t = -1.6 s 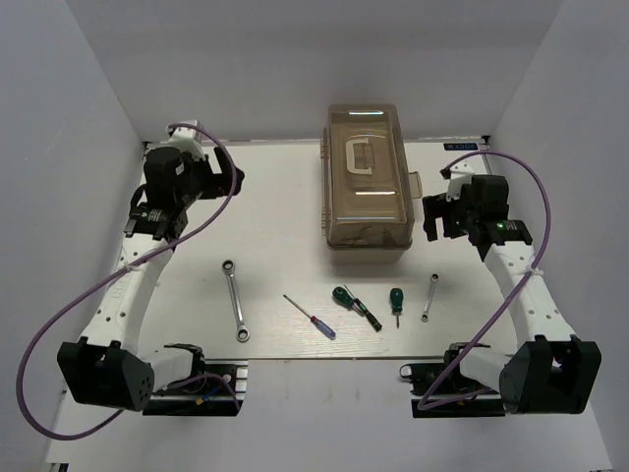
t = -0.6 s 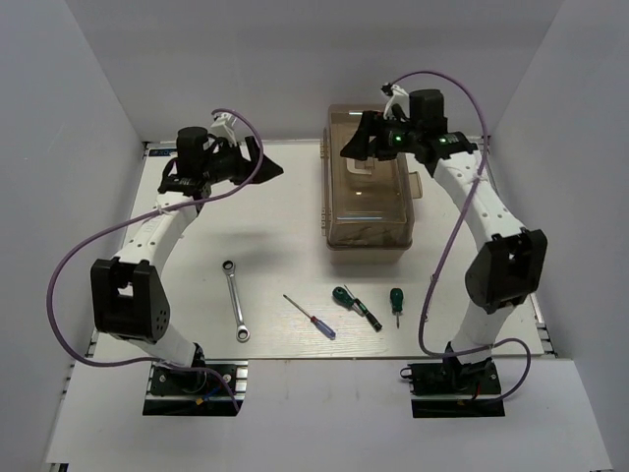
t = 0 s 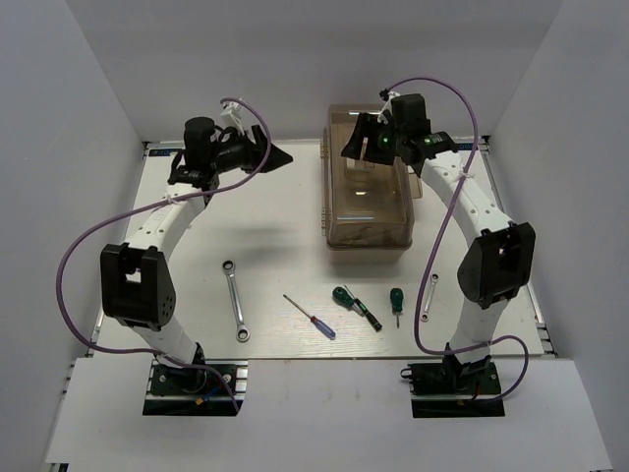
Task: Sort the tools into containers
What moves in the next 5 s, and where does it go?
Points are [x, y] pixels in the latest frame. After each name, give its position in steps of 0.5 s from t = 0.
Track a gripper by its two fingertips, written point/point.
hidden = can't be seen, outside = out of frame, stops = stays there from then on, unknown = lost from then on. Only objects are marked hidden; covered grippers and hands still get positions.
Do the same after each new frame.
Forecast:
tan toolbox with translucent lid: [368, 181] [361, 181] [355, 181] [352, 182] [351, 182] [352, 183] [353, 184] [353, 184] [351, 184] stops
robot's left gripper: [279, 157]/[292, 158] [280, 134]/[293, 136] [304, 131]/[315, 132] [328, 143]/[338, 142] [332, 146]/[345, 141] [335, 146]/[346, 140] [337, 147]/[346, 142] [358, 158]/[365, 153] [356, 162]/[359, 160] [356, 162]/[359, 159] [354, 157]/[357, 154]
robot's right gripper: [343, 154]/[363, 157] [337, 158]/[354, 163] [334, 156]/[343, 160] [334, 156]/[340, 160] [333, 159]/[339, 163] [331, 155]/[337, 159] [372, 153]/[379, 154] [396, 179]/[405, 182] [396, 186]/[416, 191] [396, 192]/[414, 198] [408, 191]/[408, 191]

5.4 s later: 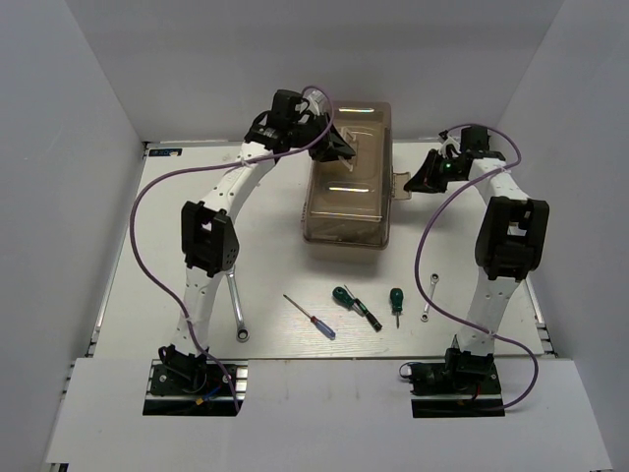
tan toolbox with translucent lid: [349, 179] [349, 171] [345, 170] [340, 171] [333, 180] [330, 184] [330, 184] [327, 181] stops
stubby green screwdriver with orange cap: [396, 304] [396, 304] [396, 304] [396, 304] [396, 304] [396, 304] [396, 304] [399, 305] [401, 275] [393, 215] [384, 194]
robot's left gripper: [349, 154]/[352, 152] [311, 137]/[314, 135] [274, 164]/[278, 163] [248, 178]/[271, 168] [207, 179]/[233, 166] [225, 245]/[238, 242] [214, 306]/[237, 300] [222, 301]/[244, 295] [259, 265]/[277, 263] [324, 272]/[326, 273] [339, 272]/[351, 274]
robot's right gripper: [408, 188]/[408, 188] [419, 180]/[419, 180] [424, 163]/[424, 163] [422, 163]/[427, 165] [424, 170]/[442, 173] [420, 250]/[425, 248] [394, 301]/[410, 294] [392, 301]/[402, 296] [394, 287]/[405, 281] [392, 209]/[403, 203] [387, 178]/[402, 174]

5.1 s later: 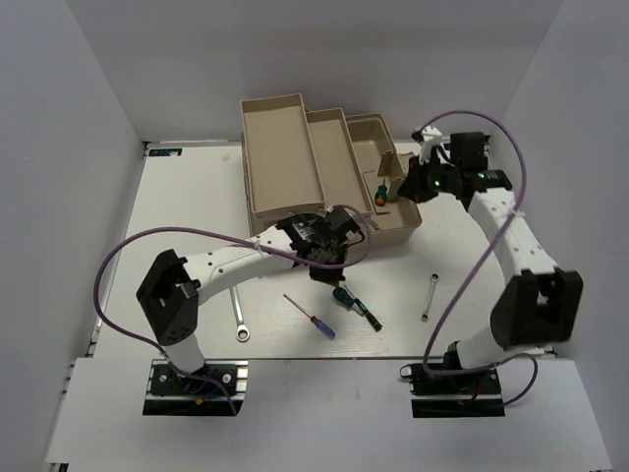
stubby green screwdriver: [346, 300] [346, 300] [346, 300] [346, 300] hidden [395, 235] [388, 224] [384, 213] [392, 214] stops
robot's left gripper: [337, 283]/[337, 283] [281, 298]/[311, 300] [245, 312]/[273, 304] [245, 314]/[269, 307] [263, 304]/[281, 300] [255, 304]/[281, 297] [231, 307]/[257, 297] [221, 306]/[246, 298] [231, 295]/[243, 291] stops
robot's right gripper: [398, 193]/[398, 193] [368, 319]/[372, 298] [339, 305]/[345, 284] [337, 309]/[342, 294] [340, 301]/[344, 290] [379, 242]/[388, 233] [384, 184]/[398, 176] [383, 201]/[401, 194] [395, 213]/[414, 207] [406, 201]/[425, 199] [410, 200]/[428, 198]

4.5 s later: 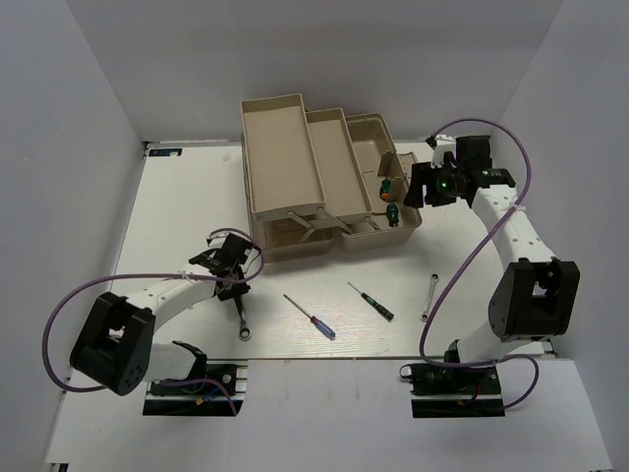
large silver wrench: [237, 300] [237, 300] [236, 292] [234, 245] [267, 160] [272, 155] stops
small silver wrench: [429, 298] [429, 298] [429, 298] [429, 298] [429, 298] [429, 298] [429, 298] [429, 299] [417, 232] [349, 152] [293, 165]
robot's left gripper: [233, 295]/[240, 293] [235, 294]/[241, 292] [233, 287]/[239, 285] [223, 228]/[230, 225] [260, 138]/[266, 136] [267, 144]/[273, 142] [252, 125]/[280, 116] [224, 165]/[256, 158] [234, 267]/[262, 266] [260, 287]/[285, 286] [290, 292]/[316, 286]
robot's right gripper: [405, 202]/[425, 199] [410, 199]/[429, 198] [408, 200]/[426, 198] [409, 201]/[427, 199] [414, 229]/[432, 224] [427, 275]/[445, 271] [423, 298]/[440, 296] [430, 298]/[430, 298] [417, 235]/[417, 235] [342, 140]/[342, 140] [292, 168]/[297, 166]

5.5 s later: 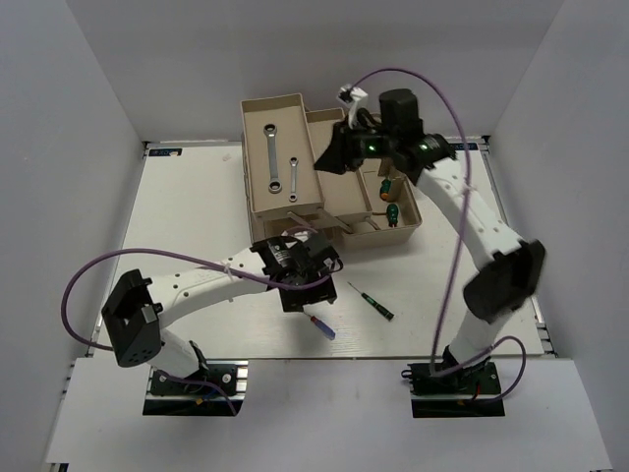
thin black and green screwdriver: [372, 303] [372, 303] [372, 303] [373, 302] [373, 299] [374, 251] [346, 192] hidden hidden hidden hidden
robot's left gripper: [303, 308]/[330, 301] [311, 319]/[325, 315] [314, 327]/[331, 321] [311, 332]/[330, 326] [309, 333]/[328, 327] [304, 334]/[323, 327] [308, 327]/[328, 319] [315, 325]/[334, 319] [324, 323]/[329, 321] [339, 330]/[345, 332] [367, 183]/[373, 183]
robot's right gripper: [315, 165]/[320, 161] [383, 245]/[383, 245] [388, 298]/[396, 288] [384, 314]/[392, 302] [384, 307]/[385, 306] [391, 266]/[392, 263] [356, 210]/[358, 208] [341, 193]/[359, 181] [382, 205]/[403, 195] [431, 223]/[431, 223] [447, 244]/[447, 244]

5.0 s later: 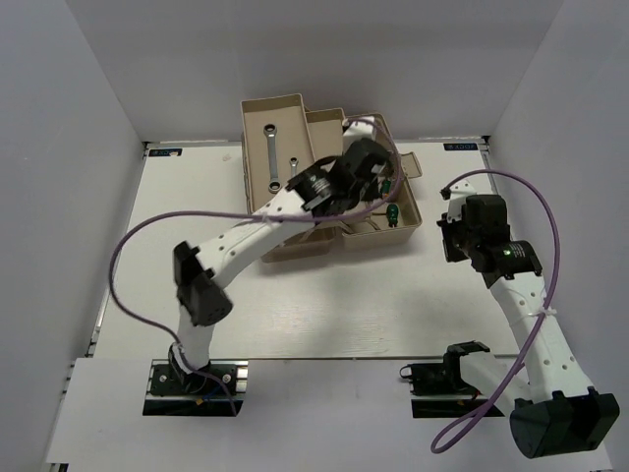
tan toolbox with translucent lid: [326, 180] [326, 180] [326, 180] [326, 180] [326, 180] [327, 180] [330, 181] [328, 184] [343, 178] [377, 185] [375, 185]
large silver wrench: [272, 158] [272, 158] [272, 158] [272, 158] [272, 158] [274, 158] [288, 160] [321, 170] [339, 164] [364, 176] [364, 175]
small silver wrench: [293, 180] [293, 180] [293, 180] [293, 180] [293, 180] [295, 180] [314, 179] [348, 191] [365, 188] [388, 198] [386, 198]
robot's left gripper: [367, 183]/[373, 183] [336, 167]/[342, 167] [341, 152]/[349, 152] [179, 252]/[197, 237] [207, 315]/[224, 299] [237, 309]/[256, 293] [267, 299]/[278, 288] [272, 241]/[283, 231] [279, 186]/[290, 177] [322, 151]/[333, 146] [282, 188]/[308, 180]
robot's right gripper: [447, 244]/[447, 244] [427, 254]/[446, 248] [392, 267]/[397, 253] [319, 283]/[311, 262] [282, 262]/[275, 242] [279, 249]/[279, 249] [291, 243]/[291, 243] [306, 256]/[306, 238] [354, 177]/[354, 177] [457, 185]/[457, 185] [426, 217]/[426, 217]

